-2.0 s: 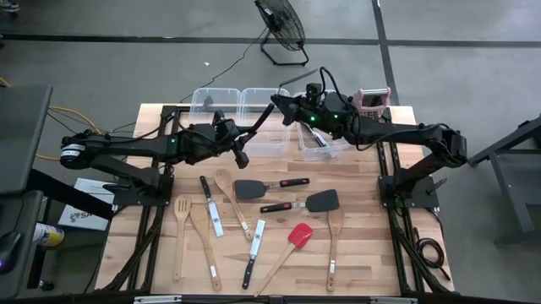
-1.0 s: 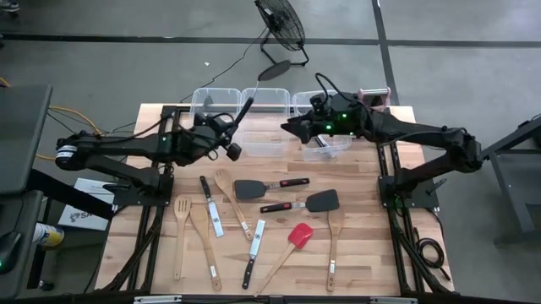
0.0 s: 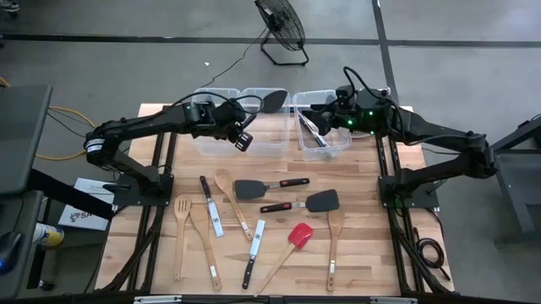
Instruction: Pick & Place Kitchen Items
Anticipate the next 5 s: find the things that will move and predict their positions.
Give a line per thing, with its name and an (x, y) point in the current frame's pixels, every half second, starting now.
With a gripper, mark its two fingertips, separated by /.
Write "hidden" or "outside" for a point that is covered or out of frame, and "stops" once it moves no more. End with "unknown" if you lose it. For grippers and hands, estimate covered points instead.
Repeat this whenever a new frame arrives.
black rounded spatula: (265, 109) (263, 112) (262, 116) (263, 117) (261, 119) stops
robot's left gripper: (238, 129)/(240, 130) (237, 131)/(239, 132) (240, 134)/(242, 135) (244, 133)/(246, 134) (242, 132)/(248, 135) (250, 141)/(253, 146) (254, 153)/(256, 159) (260, 166)/(262, 171) (262, 179)/(263, 185) (269, 197)/(269, 209) (269, 203)/(268, 217)
robot's right gripper: (303, 112)/(310, 107) (303, 111)/(311, 106) (303, 111)/(311, 107) (304, 113)/(311, 108) (303, 115)/(311, 109) (306, 122)/(313, 115) (325, 136)/(333, 126) (339, 156)/(345, 146) (345, 176)/(349, 165) (352, 188)/(355, 177) (354, 188)/(358, 176)

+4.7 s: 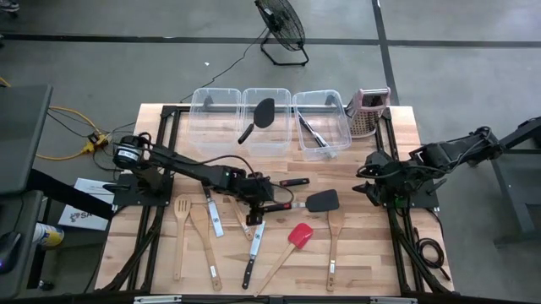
black square turner: (305, 203) (305, 203) (305, 203) (306, 207) (304, 205) (304, 201) (304, 180) (300, 139) (297, 117) (289, 107) (284, 99)
robot's left gripper: (269, 199)/(269, 213) (269, 204)/(268, 218) (267, 204)/(267, 217) (266, 207)/(266, 213) (264, 206)/(265, 210) (266, 203)/(267, 207) (260, 182)/(261, 187) (254, 154)/(256, 159) (251, 132)/(253, 136) (246, 122)/(248, 126) (243, 110)/(244, 115)

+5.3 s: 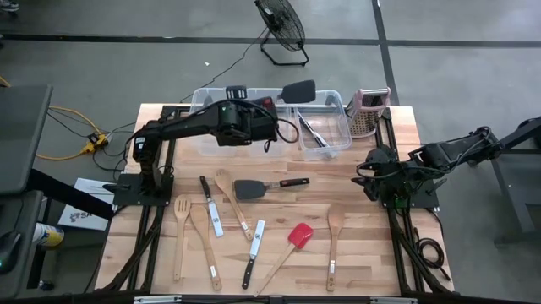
black rounded spatula: (259, 119) (259, 121) (260, 124) (261, 126) (262, 128) (263, 129) stops
black square turner: (283, 96) (275, 93) (268, 91) (262, 91) (263, 100) (264, 110) (263, 116) (263, 122) stops
robot's left gripper: (240, 101)/(241, 106) (236, 90)/(235, 95) (232, 83)/(231, 87) (227, 77)/(225, 81) (227, 86)/(224, 90) (230, 101)/(229, 106) (233, 117)/(234, 121) (232, 113)/(236, 126) (233, 122)/(240, 134) (239, 153)/(245, 166) (224, 178)/(235, 186)

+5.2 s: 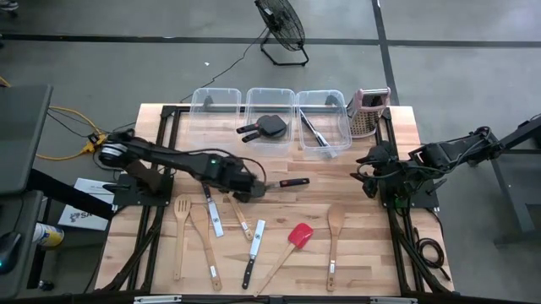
black turner with red dot: (266, 187) (266, 187) (266, 187) (266, 187) (267, 187) (269, 187) (268, 184) (268, 182) (268, 179) (265, 158) (262, 137)
robot's left gripper: (229, 181)/(240, 188) (232, 188)/(242, 188) (232, 190)/(243, 190) (239, 191)/(249, 190) (243, 191)/(246, 190) (246, 190)/(246, 190) (246, 187)/(246, 187) (245, 184)/(245, 184) (242, 182)/(242, 182) (237, 148)/(237, 148) (232, 128)/(232, 128)

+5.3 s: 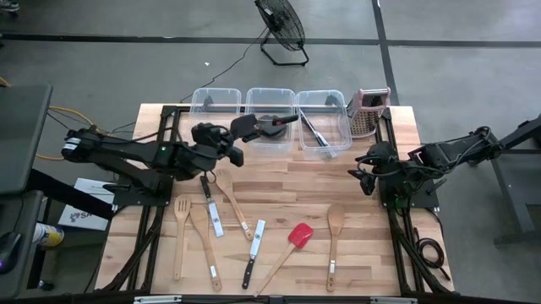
black square turner: (265, 127) (265, 127) (265, 127) (265, 127) (265, 127) (265, 127) (270, 128) (271, 131) (270, 134) stops
clear plastic bin: (270, 122) (270, 122) (270, 122) (270, 122) (271, 122) (271, 122) (275, 121) (275, 124) (275, 127) (274, 131) (274, 132)
robot's left gripper: (237, 128)/(237, 128) (237, 121)/(237, 121) (244, 111)/(244, 111) (252, 107)/(252, 107) (250, 97)/(250, 97) (254, 102)/(254, 102) (255, 118)/(256, 118) (255, 130)/(256, 131) (248, 124)/(255, 129) (242, 117)/(250, 123) (238, 120)/(245, 126)

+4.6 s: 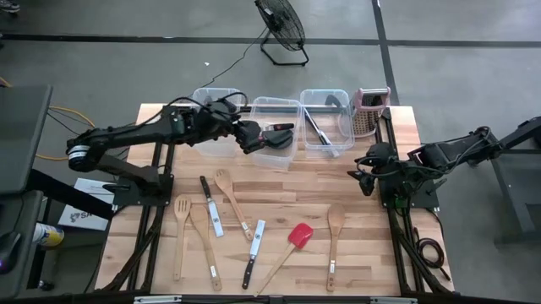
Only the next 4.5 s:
robot's left gripper: (240, 116)/(249, 121) (238, 122)/(245, 128) (221, 150)/(229, 154) (200, 167)/(210, 168) (198, 183)/(209, 182) (198, 183)/(208, 180) (198, 180)/(208, 178) (199, 182)/(209, 179) (199, 185)/(206, 183) (201, 184)/(205, 183)
robot's right gripper: (348, 172)/(355, 162) (348, 178)/(355, 170) stops

